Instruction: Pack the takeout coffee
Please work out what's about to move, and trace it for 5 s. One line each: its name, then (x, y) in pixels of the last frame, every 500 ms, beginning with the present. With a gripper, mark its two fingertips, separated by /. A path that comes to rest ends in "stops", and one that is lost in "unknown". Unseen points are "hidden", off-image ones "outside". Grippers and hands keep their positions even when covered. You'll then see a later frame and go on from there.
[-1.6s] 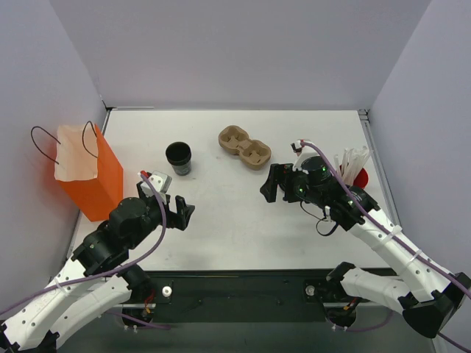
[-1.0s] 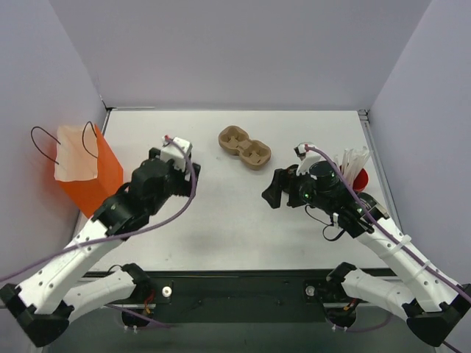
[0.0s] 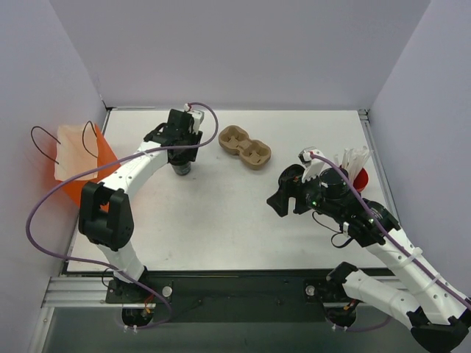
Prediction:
robot's left gripper: (184, 153)/(195, 156) (185, 152)/(191, 154) (188, 154)/(189, 155) (188, 153)/(189, 154) (188, 152)/(190, 153) (188, 153)/(192, 154) (189, 153)/(192, 155) (191, 154)/(192, 154) (191, 153)/(193, 154) stops

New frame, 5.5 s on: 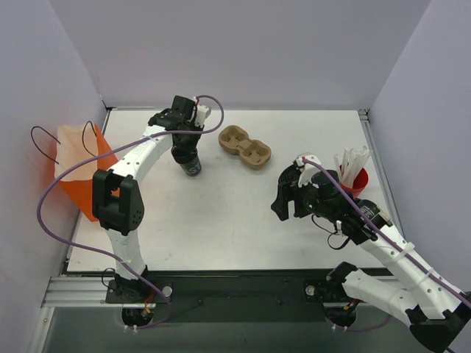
dark coffee cup: (186, 158) (187, 158) (188, 158) (189, 154) (192, 149) hidden (218, 209) (222, 210) stops
robot's left gripper: (194, 151)/(194, 151) (196, 149)/(197, 149) (196, 151)/(196, 151) (195, 141)/(195, 141) (194, 131)/(194, 131) (222, 170)/(222, 170) (225, 208)/(225, 208) (227, 202)/(242, 213) (194, 179)/(218, 190) (174, 187)/(199, 199) (173, 185)/(199, 198)
robot's right gripper: (273, 206)/(292, 199) (273, 207)/(293, 200) (275, 207)/(294, 199) (275, 206)/(295, 198) (278, 204)/(297, 196) (286, 206)/(306, 199) (294, 208)/(315, 201) (295, 207)/(315, 202) (297, 193)/(319, 191) (288, 174)/(303, 173) (285, 172)/(295, 171)

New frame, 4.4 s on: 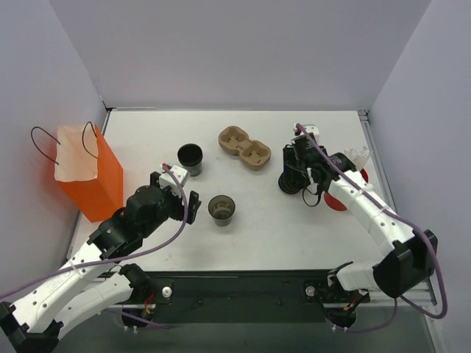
black cup lid: (294, 176) (294, 176) (295, 176) (297, 175) (294, 173) (249, 171) (234, 179) (227, 184) (225, 183) (226, 179) (229, 177)
robot's left gripper: (176, 188)/(201, 200) (173, 185)/(199, 197) (173, 184)/(198, 198) (174, 185)/(199, 198) (176, 186)/(200, 199) (194, 185)/(210, 202) (209, 183)/(220, 200) (207, 182)/(218, 198) (214, 183)/(220, 199) (225, 183)/(229, 197) (228, 181)/(235, 195)
robot's right gripper: (290, 175)/(306, 174) (285, 172)/(295, 171) (287, 174)/(292, 174) (288, 172)/(290, 172) (285, 170)/(287, 169) (245, 171)/(246, 171) (237, 175)/(237, 175) (233, 184)/(232, 184) (233, 180)/(232, 180) (230, 176)/(230, 176) (230, 173)/(229, 173)

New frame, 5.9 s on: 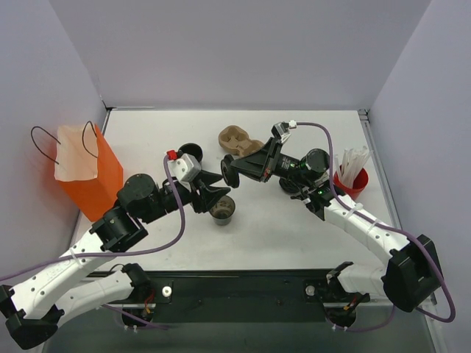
black cup lid: (230, 171) (231, 171) (231, 171) (232, 171) (233, 173) (223, 185) (219, 199) (221, 206) stops
robot's left gripper: (222, 176)/(231, 188) (223, 172)/(233, 184) (229, 177)/(236, 186) (232, 178)/(235, 182) (234, 181)/(234, 181) (218, 189)/(218, 189) (223, 200)/(223, 200) (227, 206)/(227, 206) (227, 207)/(227, 207) (227, 207)/(231, 209) (222, 193)/(232, 197)
robot's right gripper: (232, 165)/(231, 165) (233, 164)/(233, 164) (233, 164)/(233, 164) (234, 164)/(234, 165) (237, 164)/(235, 169) (257, 167)/(266, 174) (270, 185)/(288, 188) (274, 186)/(293, 188) (275, 186)/(295, 188) (276, 186)/(295, 188) (271, 189)/(291, 190)

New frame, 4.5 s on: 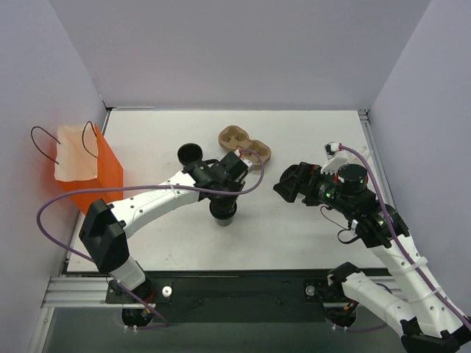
robot's left gripper: (227, 207)/(232, 210) (218, 189)/(230, 192) (193, 201)/(207, 200) (198, 200)/(211, 199) (203, 203)/(214, 202) (205, 206)/(216, 205) (208, 210)/(219, 208) (213, 210)/(222, 208) stops
robot's right gripper: (276, 186)/(295, 188) (269, 190)/(289, 191) (236, 197)/(254, 197) (227, 192)/(244, 189) (224, 204)/(239, 201) (225, 208)/(232, 207) (224, 208)/(231, 206) (226, 207)/(231, 206) (225, 207)/(230, 206) (223, 203)/(235, 202) (231, 197)/(243, 199)

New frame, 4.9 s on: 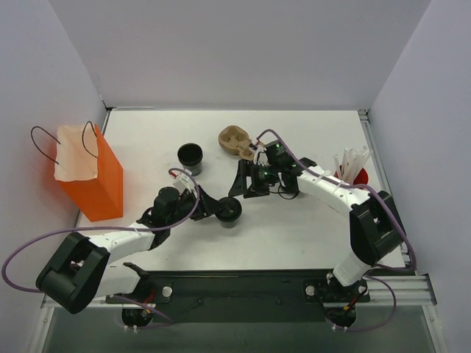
dark coffee cup: (228, 213) (229, 213) (229, 212) (227, 212) (226, 211) (229, 210) (230, 209) (230, 209) (231, 207) stops
black cup lid: (228, 209) (229, 209) (229, 210) (227, 209) (226, 207) (229, 205) (229, 204) (230, 204) (231, 203) stops
robot's left gripper: (216, 208)/(224, 205) (216, 208)/(225, 206) (217, 209)/(225, 207) (214, 210)/(222, 207) (214, 207)/(223, 205) (216, 203)/(225, 202) (217, 203)/(226, 202) (218, 203)/(227, 202) (219, 201)/(228, 200) (221, 196)/(230, 196) (224, 195)/(232, 196)
robot's right gripper: (230, 196)/(242, 197) (234, 209)/(242, 211) (236, 209)/(240, 210) (234, 209)/(237, 210) (234, 208)/(241, 210) (240, 195)/(248, 197) (235, 201)/(241, 201) (237, 203)/(240, 204) (238, 203)/(241, 204) (236, 203)/(245, 206) (237, 197)/(245, 199)

